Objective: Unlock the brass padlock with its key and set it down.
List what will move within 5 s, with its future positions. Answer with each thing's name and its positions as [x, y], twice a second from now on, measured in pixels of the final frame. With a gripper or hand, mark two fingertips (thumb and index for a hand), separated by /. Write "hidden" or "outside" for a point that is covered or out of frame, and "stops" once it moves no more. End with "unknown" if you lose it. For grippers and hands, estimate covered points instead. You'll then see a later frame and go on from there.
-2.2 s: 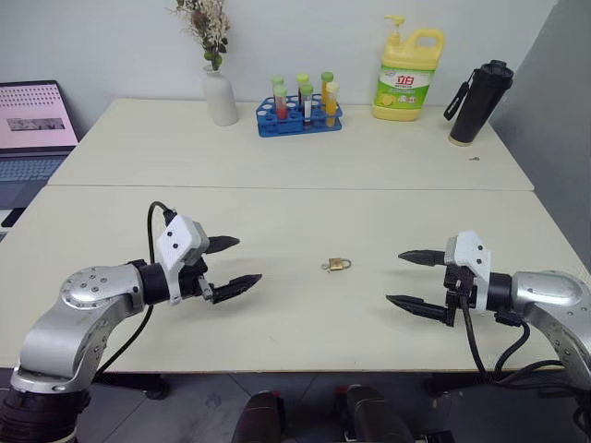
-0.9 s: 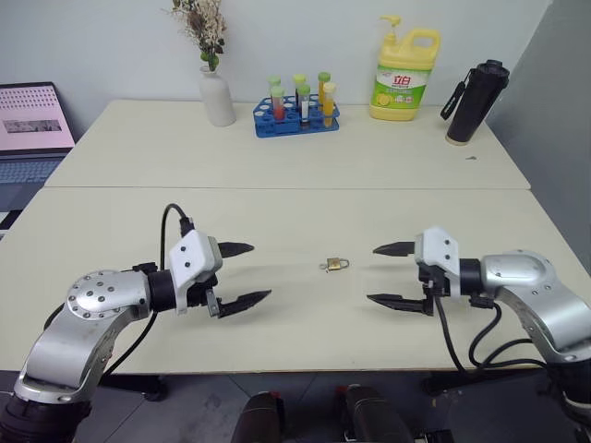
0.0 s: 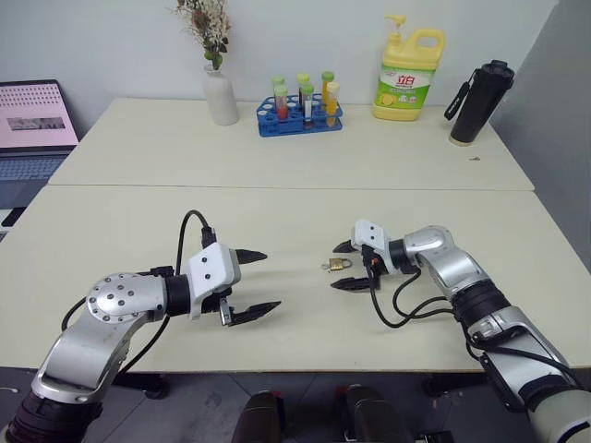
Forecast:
brass padlock: [339, 264] [338, 263] [367, 259] [376, 246] [378, 232] [374, 231] stops
small metal key: [326, 267] [325, 265] [351, 258] [360, 245] [361, 231] [357, 231] stops
left gripper: [268, 257]/[282, 302] [272, 257]/[286, 301] [293, 234]/[308, 275] [319, 223]/[331, 262] [344, 217]/[353, 254] [352, 218]/[357, 236] [356, 224]/[358, 229] stops
right gripper: [332, 251]/[331, 285] [330, 255]/[329, 273] [358, 251]/[357, 266] [368, 238]/[366, 252] [370, 224]/[367, 236] [365, 223]/[363, 236] stops
human hand: outside outside outside outside outside outside [32, 164]/[51, 161] [16, 161]/[32, 160] [5, 159]/[18, 160] outside outside

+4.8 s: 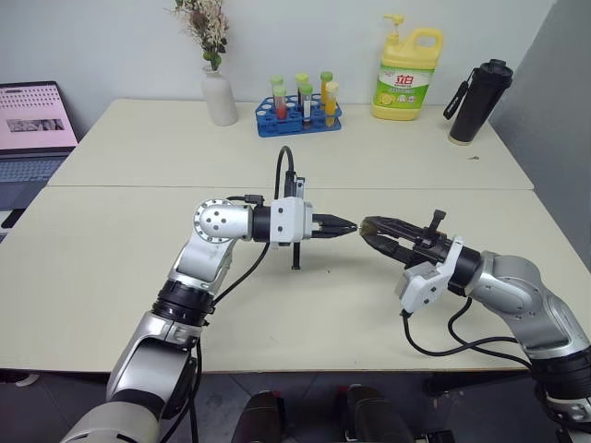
brass padlock: [371, 228] [371, 228] [368, 230] [368, 229] [368, 227] [369, 226] [366, 231] [365, 244] [364, 253] [361, 255] [349, 264]
left gripper: [357, 225]/[357, 229] [352, 219]/[356, 236] [348, 212]/[357, 241] [354, 218]/[360, 236] [359, 224]/[362, 232] [357, 223]/[361, 228] [353, 227]/[357, 233] [353, 239]/[356, 246] [353, 246]/[356, 254] [350, 246]/[354, 254] [340, 258]/[345, 265]
right gripper: [364, 220]/[360, 234] [364, 220]/[360, 235] [361, 221]/[358, 238] [361, 221]/[359, 239] [361, 220]/[359, 239] [374, 216]/[366, 244] [372, 245]/[370, 258] [370, 239]/[372, 243] [371, 250]/[373, 254] [371, 260]/[373, 265] [384, 275]/[382, 290]

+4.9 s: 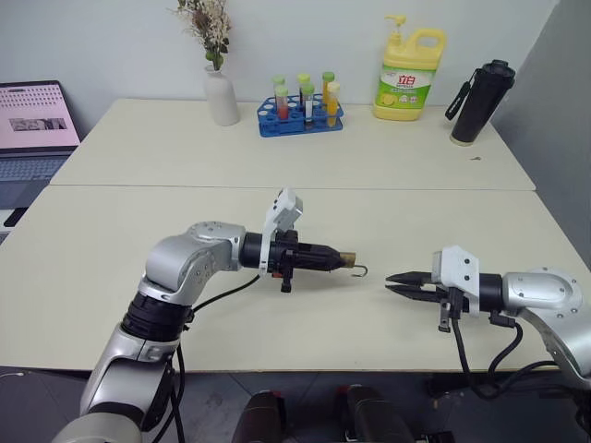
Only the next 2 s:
brass padlock: [351, 262] [344, 273] [334, 276] stops
left gripper: [341, 256]/[345, 263] [337, 269]/[342, 273] [334, 265]/[341, 269] [289, 250]/[300, 274] [261, 269]/[271, 308]
right gripper: [385, 279]/[385, 286] [381, 260]/[368, 305] [380, 261]/[368, 305] [377, 258]/[366, 304] [377, 256]/[368, 301]

